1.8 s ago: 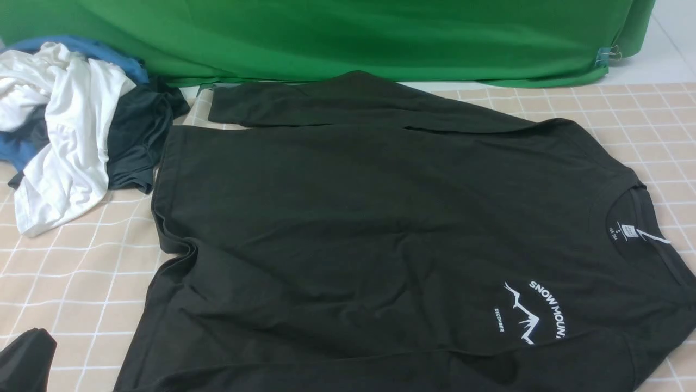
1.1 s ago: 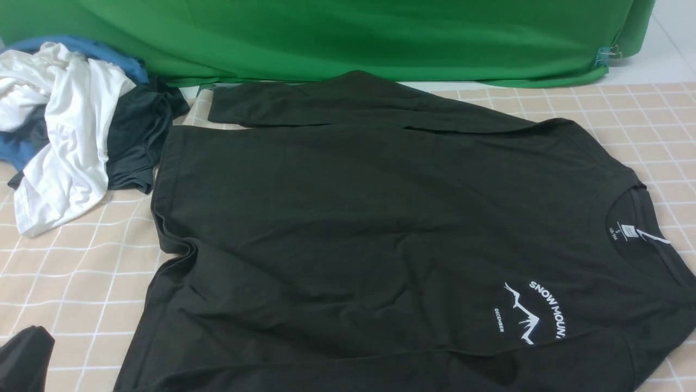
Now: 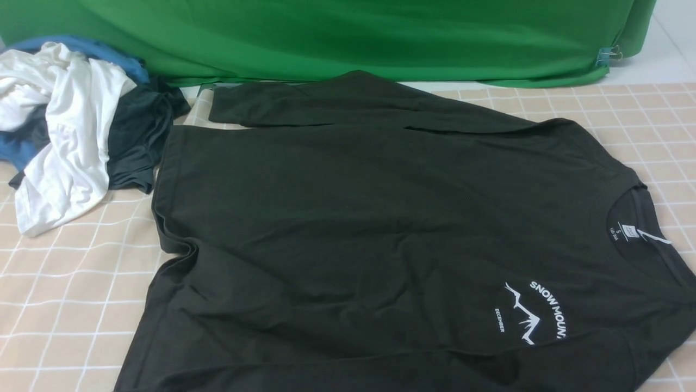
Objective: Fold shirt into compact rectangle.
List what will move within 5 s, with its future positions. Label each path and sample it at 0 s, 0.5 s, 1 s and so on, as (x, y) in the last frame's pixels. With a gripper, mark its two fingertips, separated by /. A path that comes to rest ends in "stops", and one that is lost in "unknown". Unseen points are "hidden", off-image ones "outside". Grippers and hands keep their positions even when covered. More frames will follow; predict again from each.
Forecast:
dark long-sleeved shirt: (394, 250) (394, 250) (394, 250) (394, 250) (394, 250) (388, 246) (382, 242) stops
robot's left gripper: outside (117, 386)/(117, 386) outside (114, 383)/(160, 379) outside (116, 277)/(118, 277) (134, 127)/(136, 127) (153, 147)/(159, 147) (151, 63)/(183, 56) (195, 93)/(222, 83) (205, 108)/(233, 99)
robot's right gripper: outside outside (628, 226)/(631, 225) (627, 219)/(630, 218) (628, 208)/(631, 207) (628, 202)/(631, 200) (628, 199)/(631, 198) (628, 199)/(631, 198) (627, 199)/(631, 198) (625, 215)/(628, 214) (625, 215)/(629, 214)

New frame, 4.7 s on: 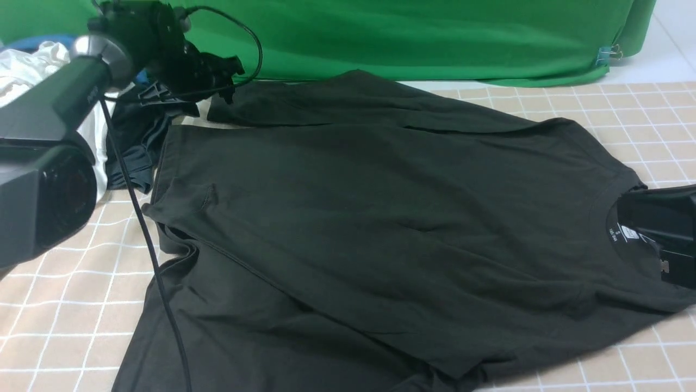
dark long-sleeved shirt: (384, 242) (384, 242) (384, 242) (386, 242) (384, 246) (383, 251) (383, 259) stops
robot's left gripper: (197, 107)/(226, 97) (205, 109)/(234, 100) (231, 103)/(232, 103) outside outside (184, 106)/(186, 106) (157, 271)/(159, 271) (142, 305)/(174, 301) outside/(145, 383) outside outside
robot's right gripper: (625, 215)/(628, 214) (625, 215)/(629, 214) (625, 215)/(629, 214) (625, 215)/(629, 214) (625, 215)/(629, 214) (624, 216)/(629, 214) (625, 210)/(630, 207) (624, 209)/(630, 206) (624, 209)/(630, 207) (622, 219)/(629, 216) (632, 302)/(643, 295)

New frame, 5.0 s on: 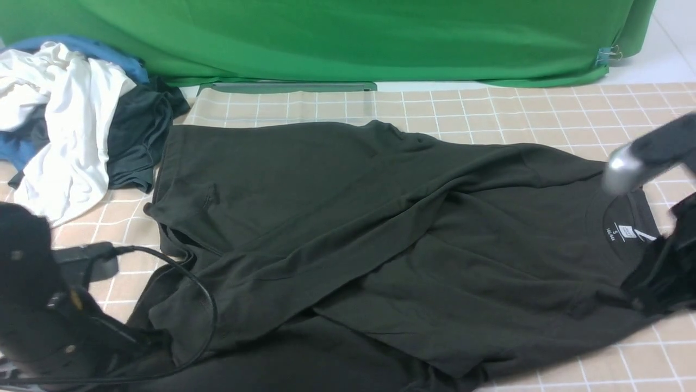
dark long-sleeved shirt: (381, 260) (378, 261) (378, 261) (383, 237) (389, 209) (398, 192) (400, 189) stops
robot's left gripper: outside outside outside (106, 294)/(108, 294) (153, 128)/(155, 127) (191, 101)/(192, 101) (192, 115)/(195, 114) (172, 110)/(199, 99) (226, 174)/(226, 174) (221, 157)/(221, 157) (193, 218)/(193, 218)
robot's right gripper: (632, 302)/(643, 295) outside/(571, 362) (533, 382)/(545, 354) (569, 355)/(571, 351) (567, 206)/(570, 203) (513, 146)/(517, 142) (489, 127)/(507, 115) (417, 180)/(419, 179) (395, 170)/(397, 169) (439, 106)/(441, 105) (520, 115)/(522, 114)

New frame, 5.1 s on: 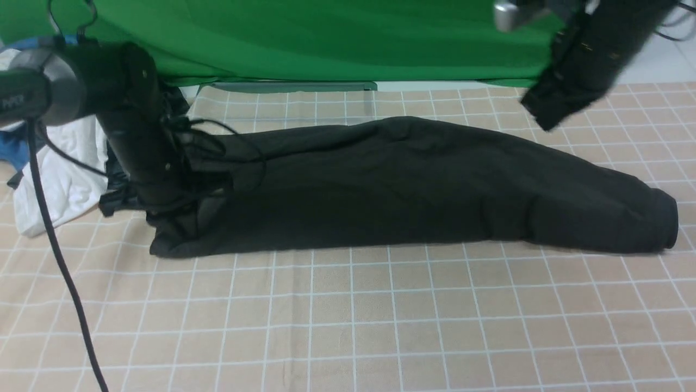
robot's left gripper: (189, 240)/(189, 240) (168, 185)/(168, 185) (197, 219)/(197, 219) (198, 224)/(198, 224) (199, 225)/(199, 225) (181, 189)/(181, 189) (149, 204)/(160, 200) (154, 239)/(203, 225) (178, 234)/(183, 233) (154, 204)/(160, 203) (158, 202)/(164, 201)
robot's right gripper: (550, 133)/(552, 132) (653, 171)/(674, 170) (642, 218)/(683, 226) (669, 206)/(672, 206) outside (643, 207)/outside (628, 205)/(679, 210) (624, 206)/(671, 209) (624, 206)/(671, 209) (623, 209)/(670, 212) (635, 225)/(642, 224)

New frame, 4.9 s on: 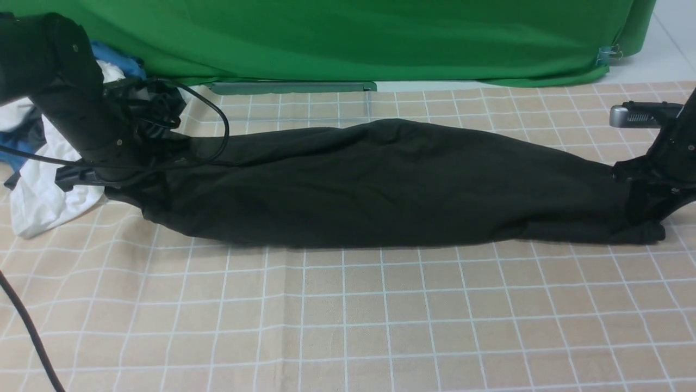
dark long-sleeved shirt: (397, 188) (400, 218) (359, 319) (359, 321) (359, 321) (356, 319) (354, 316) (353, 316) (353, 316) (353, 316) (404, 302)
robot's left gripper: (157, 203)/(162, 202) (133, 205)/(139, 203) (64, 343)/(71, 340) (51, 345)/(78, 336) (107, 257)/(138, 246) (262, 281)/(262, 281) (248, 213)/(249, 213) (203, 217)/(203, 217) (188, 257)/(188, 257) (189, 262)/(190, 262) (189, 269)/(190, 269)
robot's right gripper: (632, 226)/(649, 226) outside outside outside (679, 257)/(688, 257) (621, 240)/(624, 239) (630, 267)/(635, 266) outside (660, 368)/outside (694, 366)/outside outside

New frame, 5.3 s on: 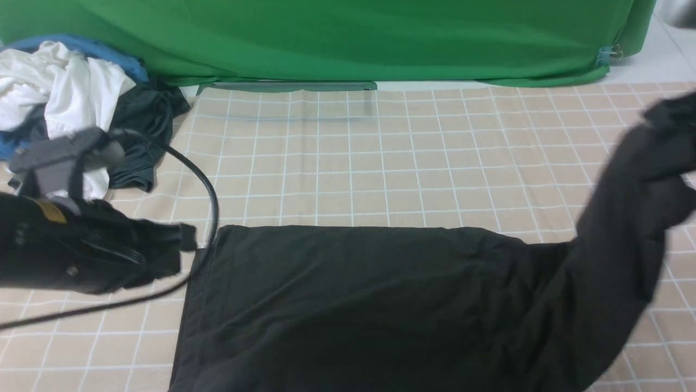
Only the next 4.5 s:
dark long-sleeved shirt: (435, 294) (359, 298) (333, 309) (318, 311) stops
robot's left gripper: (166, 256)/(167, 256) (48, 210)/(48, 210) (45, 202)/(45, 202) (45, 201)/(45, 201) (133, 205)/(133, 205) (249, 356)/(250, 356) (247, 325)/(247, 325) outside (209, 273)/(209, 273) (166, 247)/(166, 247)
robot's right gripper: (637, 172)/(647, 173) (373, 172)/(382, 171) (217, 284)/(226, 281) (153, 309)/(196, 298) (344, 147)/(347, 145) (471, 285)/(473, 283) (431, 315)/(434, 314) outside (448, 277)/(451, 276) (431, 221)/(466, 217)

